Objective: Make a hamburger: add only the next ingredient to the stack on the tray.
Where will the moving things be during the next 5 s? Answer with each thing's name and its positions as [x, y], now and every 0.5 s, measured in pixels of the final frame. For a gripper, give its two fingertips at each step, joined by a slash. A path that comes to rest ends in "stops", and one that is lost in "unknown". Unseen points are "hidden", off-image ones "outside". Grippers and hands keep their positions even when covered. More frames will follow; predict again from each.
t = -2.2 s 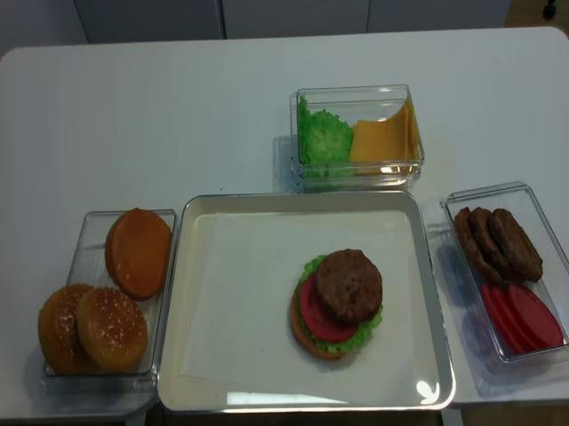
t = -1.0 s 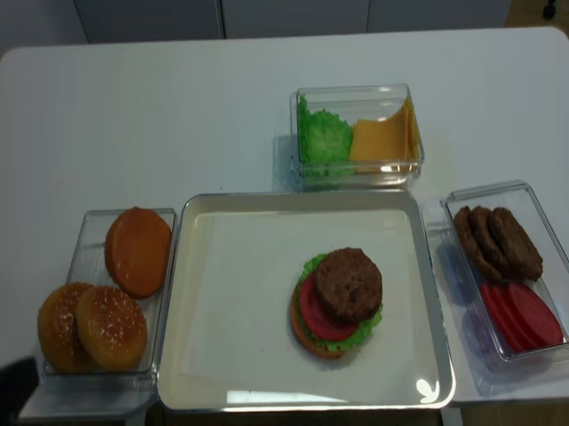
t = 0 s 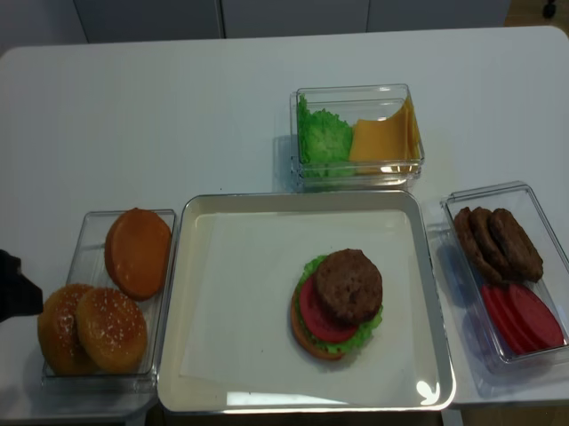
sesame top bun: [71, 329] [71, 329] [72, 329] [69, 314] [65, 287] [83, 263] [193, 244] [302, 225] [344, 229] [349, 246] [353, 258]
sesame top bun: [112, 329] [112, 329] [112, 329] [112, 328] [111, 325] [110, 324] [104, 328] [98, 332] stops
plain bottom bun: [139, 254] [139, 254] [139, 254] [139, 253] [139, 251] [138, 251] [136, 259] [134, 267] stops
black gripper: [42, 300]/[20, 311] [60, 299]/[28, 322] [69, 305]/[42, 326] [66, 295]/[43, 312] [56, 269]/[37, 283] [71, 244]/[54, 255] [180, 224]/[165, 236] [290, 204]/[275, 216] [331, 208]/[317, 221] [334, 225]/[321, 239] [337, 237]/[324, 251]

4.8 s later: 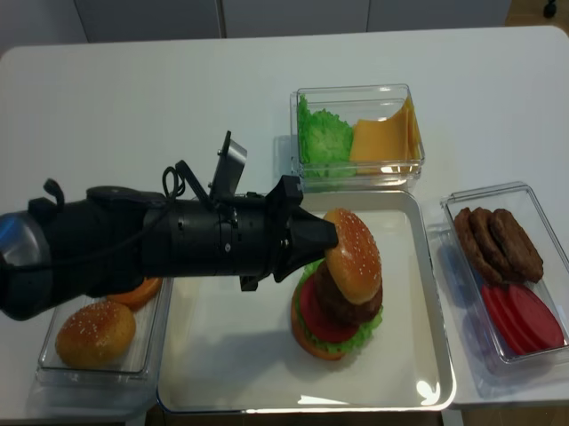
sesame top bun: [352, 256] [353, 261] [355, 266] [356, 272] [357, 275] [356, 272] [355, 274] [354, 276] [351, 284] [342, 295] [342, 295]
black gripper: [336, 235]/[324, 249] [337, 240]/[325, 254] [339, 244]/[326, 259] [340, 248]/[328, 264] [341, 250]/[328, 268] [341, 247]/[327, 270] [340, 247]/[325, 272] [338, 248]/[323, 274] [333, 264]/[315, 291] [317, 268]/[297, 295] [290, 272]/[268, 296]

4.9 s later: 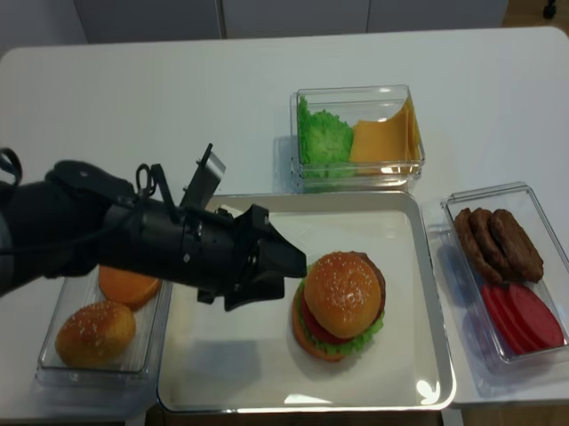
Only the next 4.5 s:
black gripper: [305, 264]/[284, 288] [212, 310]/[184, 334] [124, 352]/[88, 356] [78, 373]/[37, 348] outside outside outside outside outside outside

